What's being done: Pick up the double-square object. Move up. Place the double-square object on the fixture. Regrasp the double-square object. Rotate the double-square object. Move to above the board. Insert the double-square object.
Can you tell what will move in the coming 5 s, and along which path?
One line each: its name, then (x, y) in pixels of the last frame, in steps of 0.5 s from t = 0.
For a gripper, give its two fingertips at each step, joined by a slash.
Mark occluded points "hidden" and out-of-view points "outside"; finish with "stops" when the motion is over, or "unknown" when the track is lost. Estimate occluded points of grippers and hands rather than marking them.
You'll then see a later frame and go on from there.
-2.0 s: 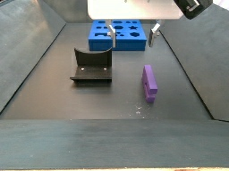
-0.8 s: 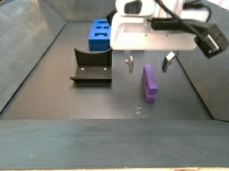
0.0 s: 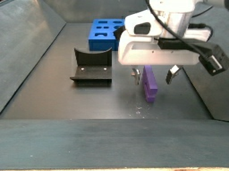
purple double-square block: (150, 83) (150, 83) (156, 83) (156, 82) (157, 78) (159, 69) (160, 60) (165, 45) (158, 29) (149, 13) (135, 5)
gripper: (138, 84)/(165, 84) (140, 86)/(166, 86) (147, 85)/(159, 85) (148, 84)/(160, 84) (146, 83)/(158, 83) (148, 73)/(161, 73) (149, 63)/(163, 63) (153, 48)/(167, 49) (153, 29)/(168, 30) (136, 14)/(150, 16) (124, 7)/(138, 9)

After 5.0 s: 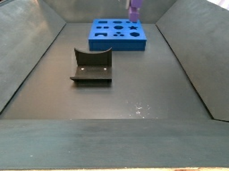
purple double-square block: (135, 5) (122, 4) (113, 11) (104, 15) (96, 19) (93, 31) (93, 50) (92, 55) (92, 59) stops
gripper: (124, 7)/(138, 9) (113, 6)/(126, 8) (104, 15)/(118, 16) (95, 15)/(109, 16) (86, 15)/(100, 15) (87, 31)/(100, 31) (87, 51)/(98, 51) (87, 56)/(98, 56) (77, 47)/(104, 47) (73, 28)/(103, 28) (74, 6)/(104, 5)

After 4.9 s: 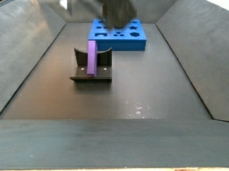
purple double-square block: (92, 59) (92, 59) (92, 59) (92, 59) (92, 59) (92, 59) (92, 59) (92, 59) (92, 59) (93, 58) (101, 51)
gripper: (73, 10)/(103, 9) (75, 5)/(104, 3) (75, 7)/(105, 4) (74, 8)/(105, 5) (75, 6)/(106, 5) (75, 5)/(107, 3) (76, 13)/(108, 11) (80, 35)/(109, 33) (81, 51)/(108, 49) (86, 58)/(102, 57) (96, 50)/(108, 49)

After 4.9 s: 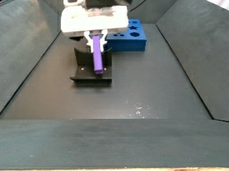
purple double-square block: (97, 54) (115, 37) (134, 20) (162, 4) (166, 3) (164, 4) (162, 5) (160, 6) (159, 6) stops
gripper: (94, 53)/(106, 52) (108, 36)/(122, 35) (127, 15)/(142, 14) outside outside outside outside outside outside outside outside

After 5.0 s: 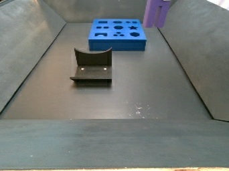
purple double-square block: (157, 6) (156, 13) (155, 21) (152, 36) (149, 51) (148, 55) (147, 58) stops
gripper: outside outside/(165, 0) (157, 16)/(161, 20) (153, 33)/(157, 38) (150, 46)/(153, 52) (148, 49)/(153, 60) (148, 39)/(155, 51) (150, 28)/(160, 40) (146, 29)/(164, 39) (143, 30)/(168, 38) (141, 31)/(169, 36)

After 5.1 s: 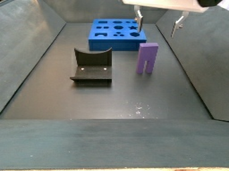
purple double-square block: (147, 58) (147, 58) (149, 58) (151, 58) (147, 50) (140, 31) (138, 11) (138, 1) hidden hidden hidden
gripper: (141, 31)/(169, 36) (141, 33)/(169, 34) (140, 42)/(167, 43) (138, 55)/(163, 56) (138, 46)/(150, 48) (132, 28)/(144, 30) (130, 7)/(143, 9) outside outside outside outside

